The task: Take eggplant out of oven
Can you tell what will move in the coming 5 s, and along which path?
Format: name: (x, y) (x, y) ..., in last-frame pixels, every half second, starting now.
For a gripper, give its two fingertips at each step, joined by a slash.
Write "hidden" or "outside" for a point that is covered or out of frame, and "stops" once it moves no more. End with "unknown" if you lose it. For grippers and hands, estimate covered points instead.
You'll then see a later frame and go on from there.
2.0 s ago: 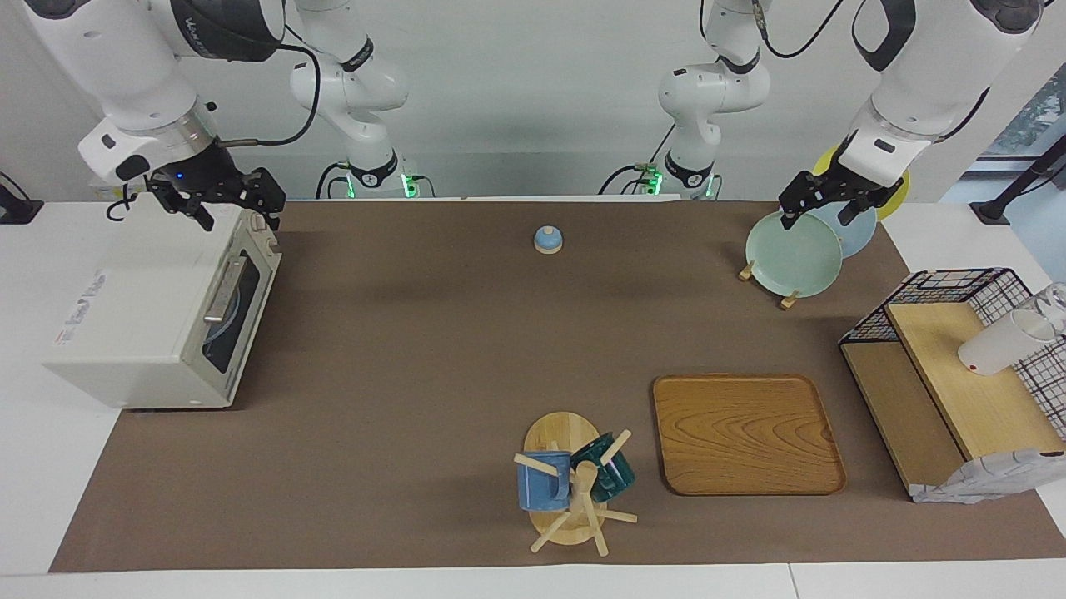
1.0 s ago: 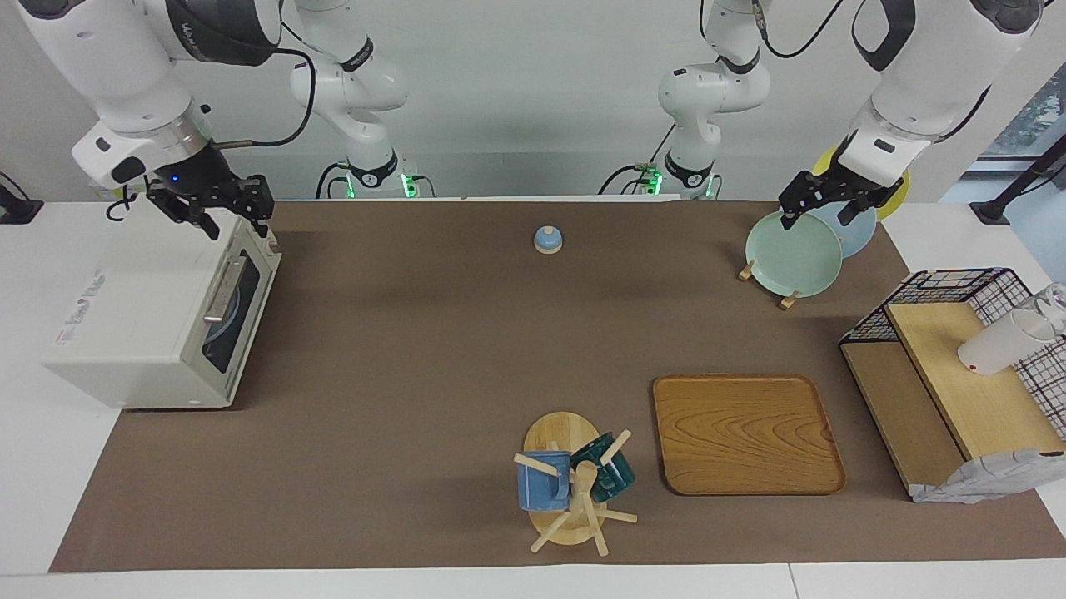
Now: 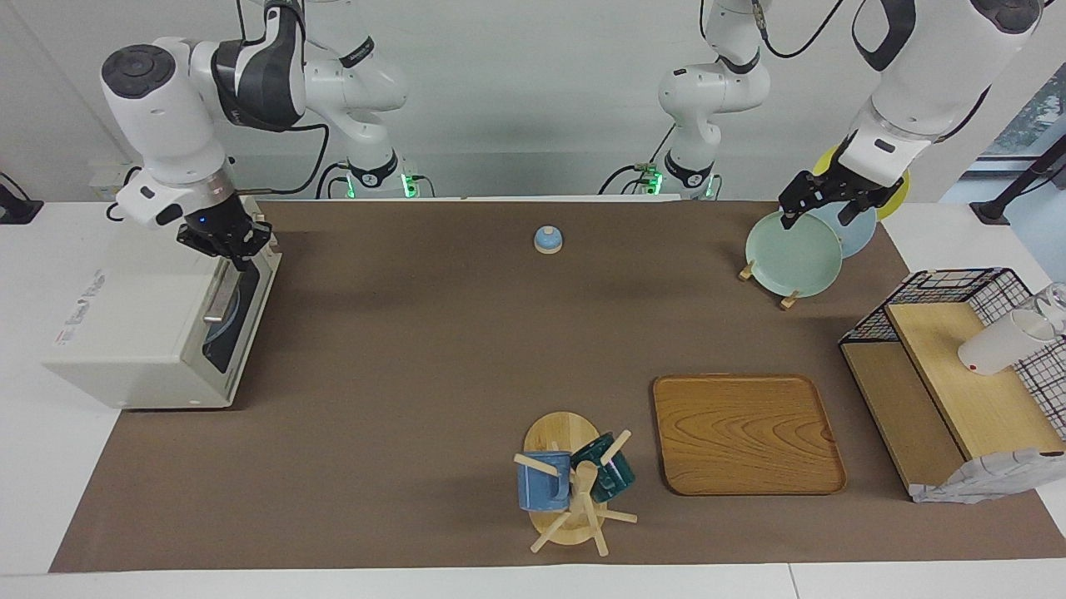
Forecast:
toaster oven door: (235, 311) (235, 311) (235, 311) (235, 311) (247, 314) (268, 321) (287, 333) stops
light blue plate: (207, 311) (207, 311) (207, 311) (207, 311) (210, 311) (221, 311) (233, 312) stops
dark purple eggplant: hidden hidden hidden hidden (207, 308) (218, 309) (233, 311) stops
robot's right gripper: (242, 267)/(242, 267) (245, 279)/(245, 278) (235, 281)/(236, 281) (231, 281)/(231, 281) (254, 286)/(255, 286) (315, 315)/(316, 315) (338, 338)/(338, 338) (344, 339)/(344, 339) (323, 319)/(340, 320) (273, 309)/(290, 310) (281, 315)/(295, 315)

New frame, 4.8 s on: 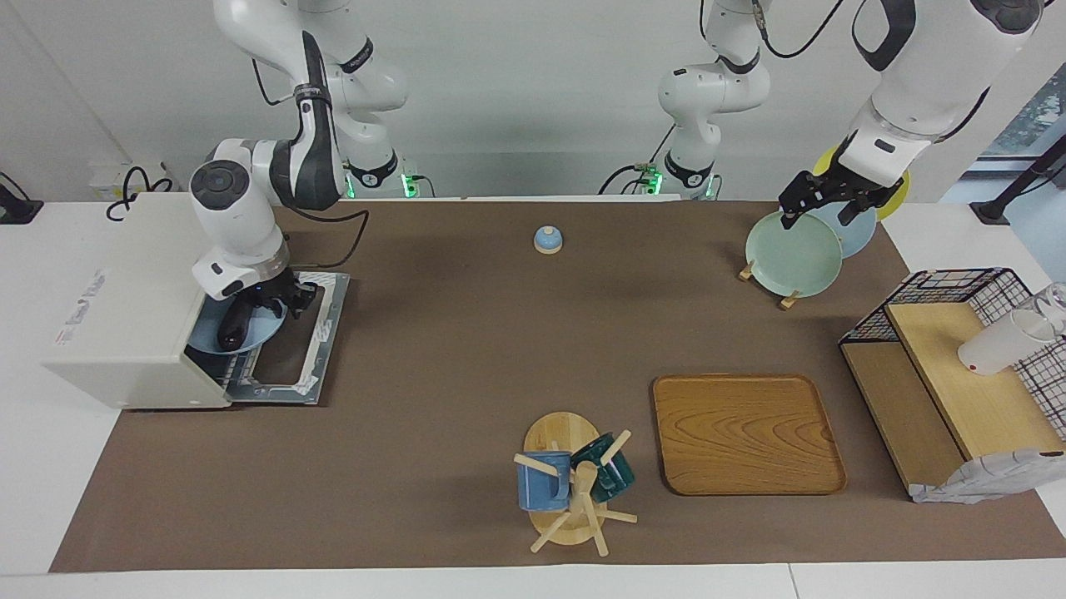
light blue plate: (235, 313) (233, 316) (265, 321) (309, 317) (445, 288) (538, 298) (551, 303) stops
dark purple eggplant: (237, 311) (240, 314) (271, 317) (316, 312) (448, 284) (539, 295) (555, 299) stops
robot's left gripper: (789, 224)/(842, 220) (789, 224)/(842, 220) (789, 224)/(842, 220) (789, 224)/(842, 220) (789, 224)/(842, 220) (789, 224)/(842, 220) (789, 224)/(842, 220) (790, 225)/(843, 220) (774, 234)/(827, 230) (667, 290)/(716, 282) (571, 335)/(613, 323)
robot's right gripper: (279, 315)/(296, 316) (284, 310)/(285, 310) (313, 306)/(314, 306) (355, 299)/(356, 299) (492, 273)/(493, 273) (581, 289)/(582, 289) (587, 292)/(596, 292) (579, 300)/(580, 300) (506, 298)/(507, 298) (382, 324)/(382, 324) (358, 328)/(358, 328)

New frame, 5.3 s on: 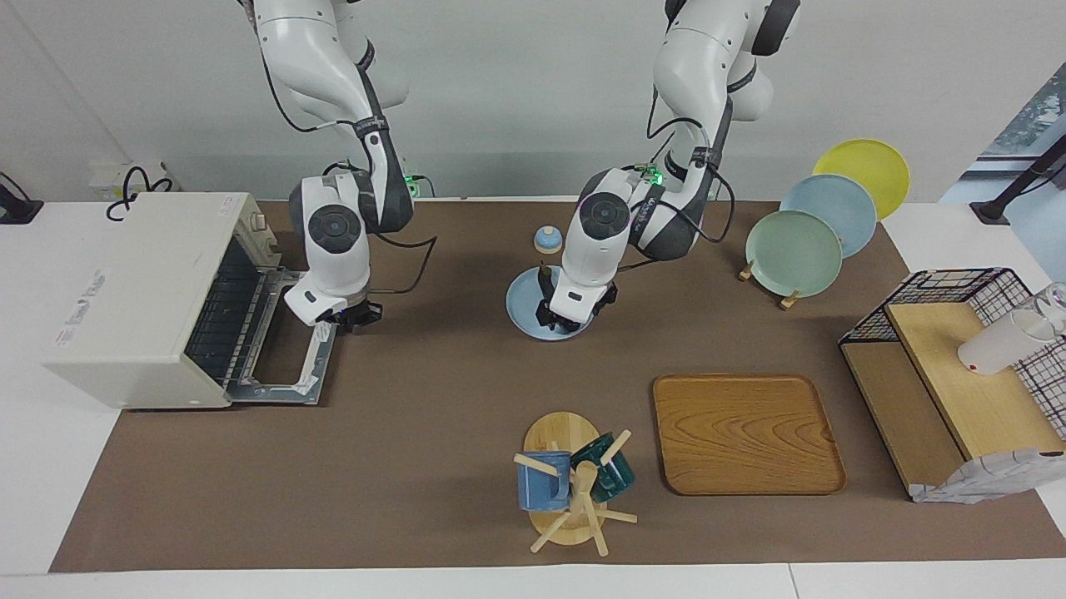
toaster oven door: (290, 336) (288, 335) (267, 321) (236, 311) stops
dark purple eggplant: (555, 299) (555, 299) (556, 299) (570, 297) (680, 330) (730, 386) (737, 406) (737, 418) stops
robot's left gripper: (552, 329)/(592, 316) (547, 330)/(583, 315) (554, 326)/(571, 319) (566, 322)/(585, 315) (684, 358)/(705, 353) (738, 418)/(759, 414) (743, 431)/(764, 428) (735, 448)/(757, 445) (759, 429)/(807, 422) (810, 310)/(864, 300) (797, 236)/(849, 226)
robot's right gripper: (349, 329)/(349, 329) (340, 333)/(340, 333) (300, 309)/(300, 309) (229, 285)/(230, 284) (226, 222)/(226, 221) (221, 228)/(253, 225) (210, 223)/(273, 216) (209, 217)/(272, 211) (208, 217)/(271, 211) (204, 216)/(267, 211) (200, 216)/(263, 211)

